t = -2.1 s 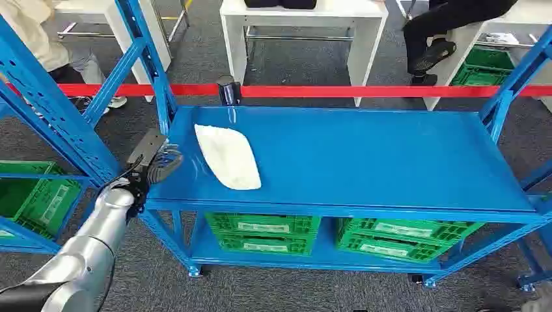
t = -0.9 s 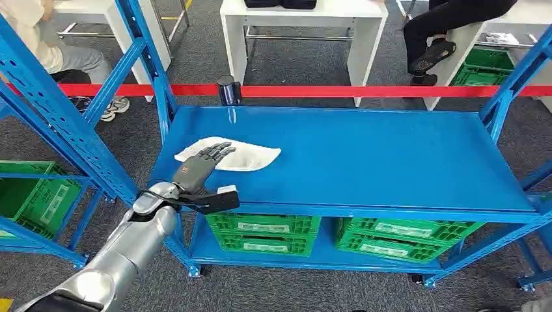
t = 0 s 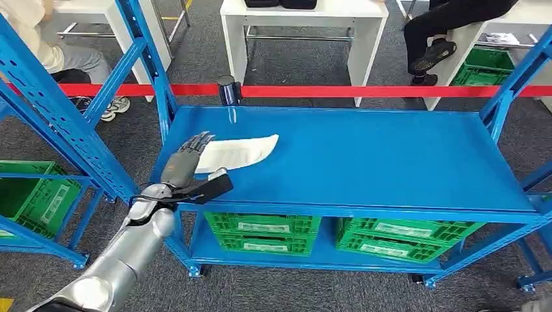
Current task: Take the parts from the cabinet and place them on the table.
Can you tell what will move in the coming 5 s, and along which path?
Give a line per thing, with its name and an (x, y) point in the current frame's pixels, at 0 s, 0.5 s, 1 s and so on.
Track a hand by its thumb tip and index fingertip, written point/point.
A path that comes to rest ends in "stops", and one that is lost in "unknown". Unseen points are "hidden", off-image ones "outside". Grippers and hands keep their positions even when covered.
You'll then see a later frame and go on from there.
white curved plastic part: (230, 154) (229, 153) (229, 153) (229, 153) (225, 150) (221, 148) (219, 146) (220, 135) (220, 120) (221, 115) (220, 111)
left robot hand: (199, 156)/(215, 135) (199, 159)/(214, 140) (200, 162)/(216, 144) (201, 163)/(215, 150) (200, 164)/(212, 154) (200, 165)/(209, 157) (199, 165)/(207, 158) (201, 155)/(206, 146) (203, 143)/(207, 133) (203, 140)/(208, 129) (202, 137)/(207, 127)

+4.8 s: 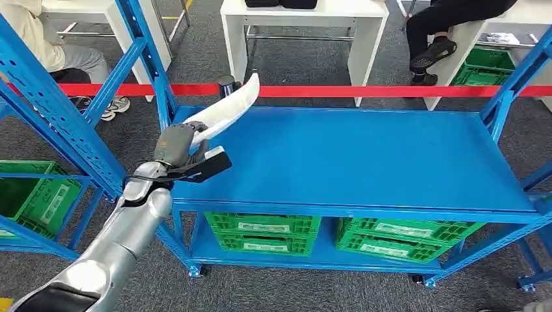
white curved plastic part: (222, 113) (218, 108) (235, 116) (252, 127) (270, 140) (283, 145) (294, 136) (296, 140) (298, 150) (293, 165) (268, 179)
left robot hand: (203, 137)/(207, 128) (201, 136)/(206, 127) (216, 145)/(222, 136) (232, 155)/(239, 147) (248, 168)/(256, 161) (261, 173)/(271, 166) (271, 173)/(280, 165) (273, 180)/(283, 172) (275, 188)/(285, 181) (270, 202)/(277, 194) (248, 215)/(254, 205)

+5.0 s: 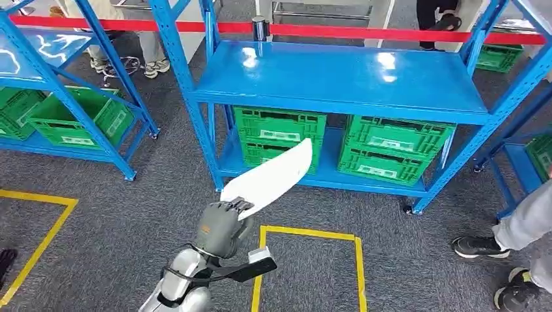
white curved plastic part: (268, 179) (251, 181) (246, 188) (244, 184) (243, 182) (245, 183) (245, 182) (246, 182) (242, 182) (245, 173) (242, 173)
left robot hand: (248, 215)/(254, 205) (231, 218)/(237, 209) (228, 227)/(233, 217) (226, 223)/(231, 214) (226, 221)/(231, 211) (228, 221)/(232, 212) (228, 220)/(232, 211) (229, 220)/(233, 210) (225, 220)/(229, 212) (229, 212)/(233, 202) (228, 211)/(232, 201)
human hand on the right: outside outside outside outside outside outside outside (35, 175)/(44, 165) (62, 160)/(68, 150) (107, 138)/(113, 131) (134, 125)/(140, 117)

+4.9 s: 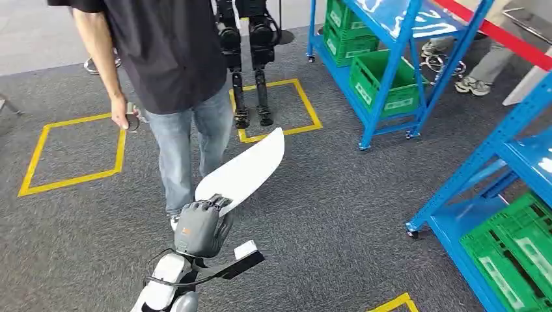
white curved plastic part: (241, 172) (245, 174) (245, 176) (243, 180) (242, 183) (242, 182) (245, 182) (246, 182) (246, 183) (240, 185) (235, 185)
left robot hand: (228, 210)/(232, 201) (230, 211)/(234, 202) (230, 213)/(234, 203) (228, 215)/(232, 206) (227, 218)/(231, 209) (226, 218)/(230, 209) (229, 218)/(232, 209) (230, 217)/(233, 209) (230, 219)/(233, 210) (224, 220)/(227, 211) (220, 220)/(222, 211)
human hand on the right: (126, 128)/(132, 120) (167, 114)/(173, 107) (204, 103)/(210, 97) (236, 97)/(243, 91) (268, 93)/(275, 88) (300, 92)/(307, 88) (329, 92)/(338, 89) (352, 94)/(361, 92) (370, 97)/(379, 95) (412, 111)/(423, 112) (446, 124)/(458, 127)

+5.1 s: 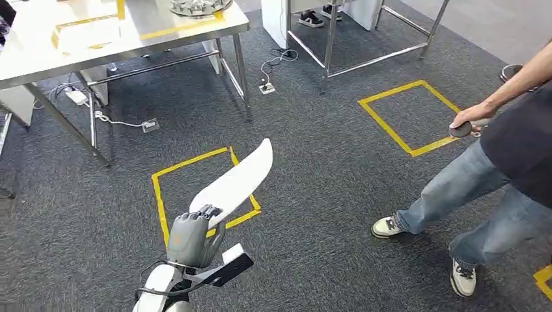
white curved plastic part: (234, 184) (236, 183) (239, 182) (241, 182) (239, 175) (230, 164) (208, 148) (181, 127) (167, 120) (167, 123) (170, 125)
left robot hand: (219, 220)/(222, 211) (222, 218)/(224, 209) (224, 216)/(227, 207) (227, 215)/(229, 206) (224, 211)/(228, 200) (215, 202)/(219, 190) (197, 186)/(199, 174) (174, 164)/(173, 153) (164, 155)/(161, 146) (162, 158)/(160, 148) (164, 160)/(162, 151)

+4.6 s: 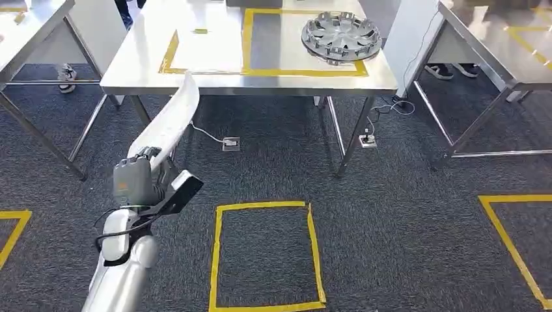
white curved plastic part: (167, 124) (170, 126) (173, 127) (176, 128) (160, 123) (156, 124) (155, 127) (156, 126) (160, 124) (172, 117) (177, 115)
left robot hand: (162, 159)/(160, 149) (164, 161)/(163, 151) (167, 163)/(166, 153) (169, 165)/(168, 155) (152, 161)/(151, 151) (153, 160)/(150, 150) (151, 161)/(148, 151) (152, 161)/(149, 151) (156, 157)/(154, 146) (167, 143)/(165, 131) (173, 137)/(170, 124)

